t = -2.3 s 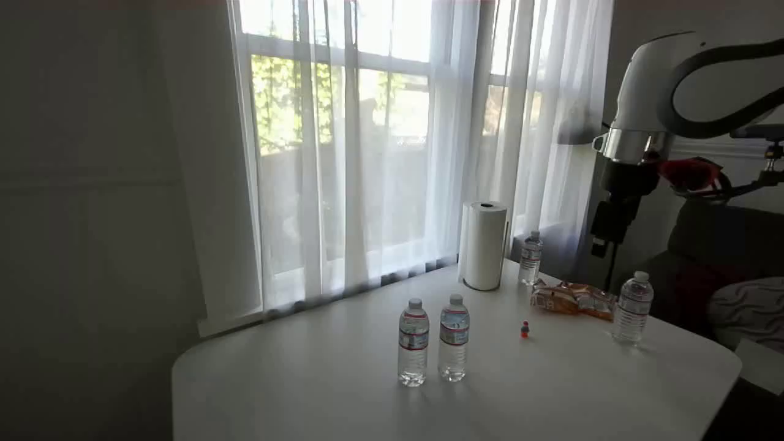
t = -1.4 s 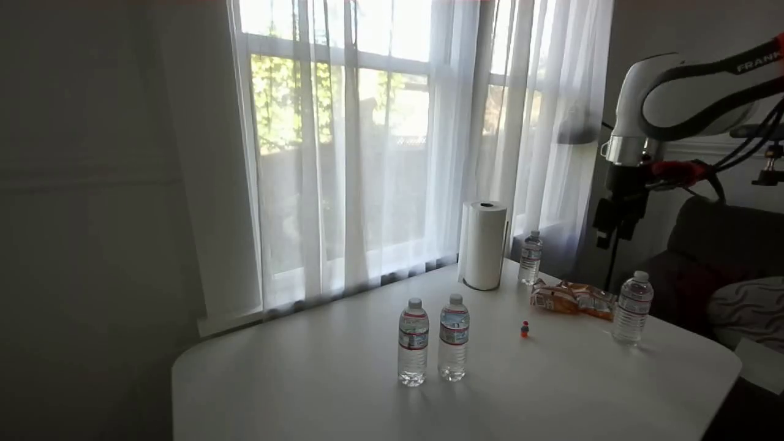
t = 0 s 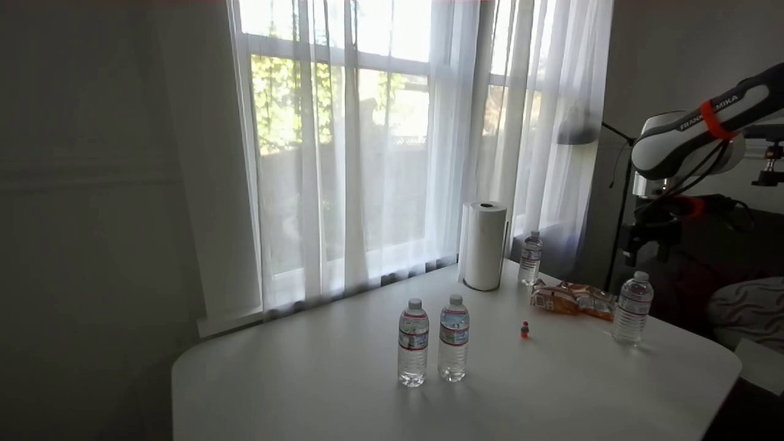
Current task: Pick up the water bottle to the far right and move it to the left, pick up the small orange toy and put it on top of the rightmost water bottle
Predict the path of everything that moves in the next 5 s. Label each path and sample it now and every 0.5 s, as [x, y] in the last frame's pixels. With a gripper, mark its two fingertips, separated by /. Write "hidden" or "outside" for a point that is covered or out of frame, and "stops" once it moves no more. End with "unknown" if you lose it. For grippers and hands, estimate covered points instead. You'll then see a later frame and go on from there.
clear plastic water bottle: [632, 309] [632, 309] [632, 309] [632, 309] [632, 309] [632, 309] [628, 313] [605, 308] [576, 311] [550, 319] [538, 325]
gripper: [662, 261]/[632, 266] [659, 273]/[630, 277] [650, 280]/[636, 282] [651, 277]/[633, 280] [651, 273]/[627, 277] [643, 278]/[634, 279] [639, 279]/[631, 281] [614, 269]/[608, 272] [584, 273]/[579, 277] [554, 281]/[551, 286] [546, 285]/[541, 293]

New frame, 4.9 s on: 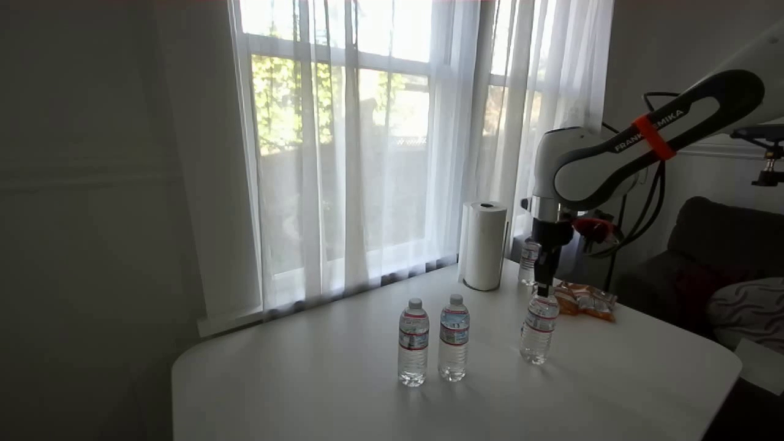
gripper: [547, 289]/[543, 295] [551, 258]/[539, 269] [570, 262]/[546, 270] [565, 284]/[537, 291] [555, 298]/[526, 303] [548, 310]/[521, 313] [543, 319]/[524, 322] stops

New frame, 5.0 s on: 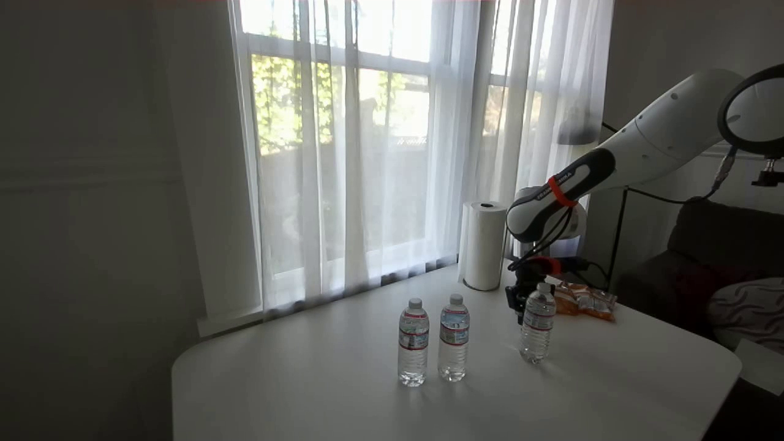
small orange toy: [524, 330] [524, 330] [522, 319] [535, 282] [554, 258] [562, 264] [554, 273] [544, 274] stops
gripper: [539, 323]/[524, 325] [534, 325]/[524, 326] [529, 324]/[525, 325] [536, 280]/[532, 281] [561, 247]/[558, 249] [570, 257]/[568, 258] [561, 267]/[560, 268] [548, 272]/[547, 273] [545, 272]/[544, 273] [547, 271]/[545, 273] [552, 272]/[550, 274]

